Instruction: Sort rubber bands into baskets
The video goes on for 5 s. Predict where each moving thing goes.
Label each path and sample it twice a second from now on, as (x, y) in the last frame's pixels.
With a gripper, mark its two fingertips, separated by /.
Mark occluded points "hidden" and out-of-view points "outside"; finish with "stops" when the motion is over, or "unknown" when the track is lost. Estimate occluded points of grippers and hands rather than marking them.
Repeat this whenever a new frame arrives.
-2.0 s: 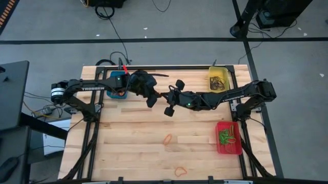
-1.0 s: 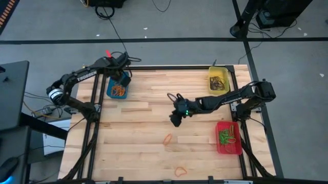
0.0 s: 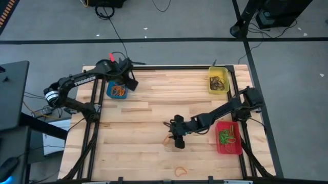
orange rubber band: (168, 139) (167, 134) (168, 126) (169, 117) (164, 113) (154, 107) (129, 95) (119, 90) stops
robot's left gripper: (125, 81)/(130, 83) (137, 96)/(141, 99) (157, 110)/(158, 113) (164, 111)/(166, 114) (166, 113)/(167, 115) (156, 110)/(156, 111) (127, 87)/(127, 87) (116, 84)/(119, 86) (121, 87)/(126, 90) (135, 98)/(138, 102) (138, 111)/(141, 115)
robot's right gripper: (169, 137)/(169, 132) (170, 136)/(170, 133) (168, 120)/(168, 119) (168, 110)/(168, 110) (168, 108)/(168, 108) (168, 112)/(170, 108) (168, 134)/(169, 129) (171, 144)/(172, 138) (180, 157)/(177, 148) (184, 167)/(179, 159) (183, 175)/(178, 168)

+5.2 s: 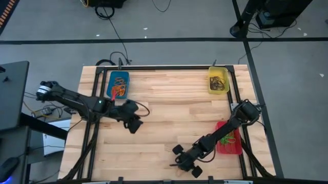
orange rubber band: (180, 171) (171, 153) (163, 139) (164, 137) (165, 135) (165, 133) (164, 132) hidden hidden (117, 95) (118, 92)
robot's left gripper: (140, 118)/(143, 122) (155, 138)/(155, 143) (161, 145)/(162, 150) (161, 136)/(163, 140) (160, 131)/(162, 135) (163, 129)/(165, 133) (163, 132)/(163, 132) (150, 118)/(150, 118) (114, 92)/(114, 92) (110, 92)/(110, 92) (116, 85)/(116, 85)
robot's right gripper: (182, 169)/(180, 167) (170, 152)/(170, 151) (163, 136)/(163, 136) (164, 136)/(164, 136) (165, 131)/(165, 131) (164, 130)/(164, 130) (164, 129)/(164, 129) (159, 122)/(160, 118) (151, 102)/(154, 96) (150, 89)/(153, 84) (149, 92)/(152, 87)

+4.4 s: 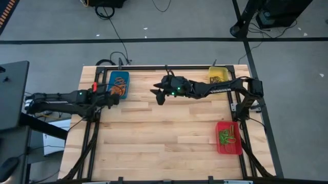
robot's left gripper: (111, 92)/(111, 92) (116, 90)/(116, 90) (116, 84)/(120, 84) (127, 78)/(127, 78) (125, 87)/(125, 87) (123, 92)/(123, 93) (132, 102)/(132, 102) (127, 110)/(127, 110) (123, 105)/(123, 105) (117, 103)/(117, 103) (118, 106)/(118, 106)
robot's right gripper: (151, 91)/(154, 86) (149, 91)/(152, 86) (150, 93)/(153, 87) (162, 86)/(162, 86) (182, 91)/(182, 91) (185, 89)/(185, 89) (185, 92)/(185, 92) (191, 98)/(191, 97) (196, 91)/(196, 91) (202, 94)/(202, 94) (204, 98)/(204, 98)

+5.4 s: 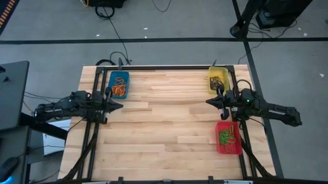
black computer mouse: (8, 169) (8, 169) (8, 169) (8, 169) (8, 169) (8, 169) (8, 169) (8, 169) (8, 168) (10, 164) (11, 160)
robot's left gripper: (123, 107)/(123, 107) (128, 107)/(128, 107) (128, 110)/(128, 110) (126, 112)/(126, 112) (127, 111)/(127, 111) (128, 112)/(128, 112) (128, 103)/(128, 103) stops

